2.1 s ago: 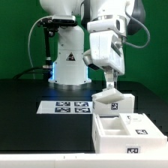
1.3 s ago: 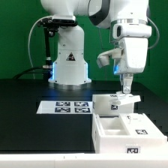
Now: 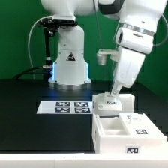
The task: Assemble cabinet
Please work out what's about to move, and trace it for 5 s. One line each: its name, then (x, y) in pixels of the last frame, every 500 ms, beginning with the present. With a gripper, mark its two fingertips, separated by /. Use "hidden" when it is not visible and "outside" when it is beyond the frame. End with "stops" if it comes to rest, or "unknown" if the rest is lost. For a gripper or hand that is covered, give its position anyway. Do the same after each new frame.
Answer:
white cabinet door panel: (109, 102) (109, 103) (102, 102) (101, 104) (104, 104) (105, 106) (105, 106) (104, 104) (103, 104) stops
gripper: (115, 95)/(114, 95) (114, 96)/(114, 95) (106, 97)/(106, 96) (104, 98)/(104, 97) (110, 98)/(110, 97) (108, 101)/(108, 100) (110, 99)/(110, 98) (109, 99)/(109, 98) (108, 98)/(108, 97) (109, 99)/(109, 98) (109, 99)/(108, 98)

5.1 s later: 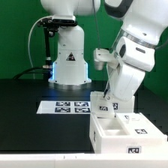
white cabinet door panel: (102, 105) (102, 105) (100, 104) (97, 104) (97, 104) (100, 103) (104, 103) (105, 103) (102, 104) (103, 105) (104, 106)
gripper: (108, 99)/(107, 98) (107, 99)/(106, 98) (106, 100)/(106, 98) (102, 99)/(102, 97) (101, 99)/(101, 98) (105, 101)/(105, 100) (115, 95)/(115, 94) (108, 97)/(108, 96) (108, 98)/(107, 97) (108, 100)/(108, 99) (109, 100)/(109, 99)

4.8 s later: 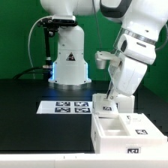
white cabinet door panel: (106, 106) (103, 106) (102, 108) (105, 110) (107, 113) (105, 119) (106, 122) (108, 125) stops
white cabinet body: (125, 135) (124, 134) (123, 134) (125, 135) (126, 135) (122, 133) (121, 133) (123, 135) stops
gripper: (111, 99)/(111, 99) (108, 99)/(108, 98) (106, 102)/(105, 100) (110, 105)/(109, 104) (110, 106)/(110, 105) (109, 113)/(108, 112) (109, 115)/(108, 114) (114, 121)/(113, 119) (114, 122)/(112, 118) (114, 101)/(109, 92) (114, 105)/(108, 92)

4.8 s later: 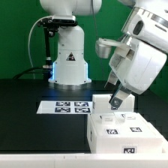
gripper: (114, 105)/(108, 92) (111, 101)/(107, 91) (96, 90)/(104, 86) (89, 91)/(113, 94) (91, 95)/(125, 101) (93, 101)/(127, 103) (97, 101)/(131, 103) (98, 107)/(131, 107) (93, 118)/(125, 118) (91, 120)/(124, 120) (98, 129)/(131, 129)

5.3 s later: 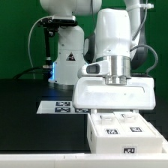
white cabinet door panel: (108, 125) (109, 120) (111, 115) (116, 104) (114, 98) (111, 97) (112, 101) (119, 102) (109, 102) (106, 106) (111, 114)
white cabinet body: (122, 134) (123, 130) (123, 126) (127, 112) (125, 105) (123, 103) (123, 104) (129, 105) (121, 104) (117, 107) (123, 116)
gripper: (100, 129)/(128, 129) (110, 129)/(119, 129) (109, 113)/(118, 113) (116, 95)/(126, 95) (116, 73)/(126, 73) (113, 67)/(123, 67) (111, 73)/(121, 74) (120, 74)/(130, 74) (109, 66)/(119, 67) (110, 71)/(121, 72) (114, 81)/(125, 82)

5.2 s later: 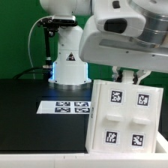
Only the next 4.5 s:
white cabinet door panel: (113, 117) (116, 123) (118, 128) stops
white cabinet body: (125, 119) (128, 122) (131, 125) stops
gripper: (120, 81)/(130, 82) (125, 82)/(136, 83) (114, 82)/(142, 84) (104, 66)/(143, 70) (101, 69)/(136, 75) (74, 79)/(107, 83) (70, 81)/(103, 86) (69, 86)/(97, 90) (78, 93)/(90, 94) (80, 91)/(90, 94)

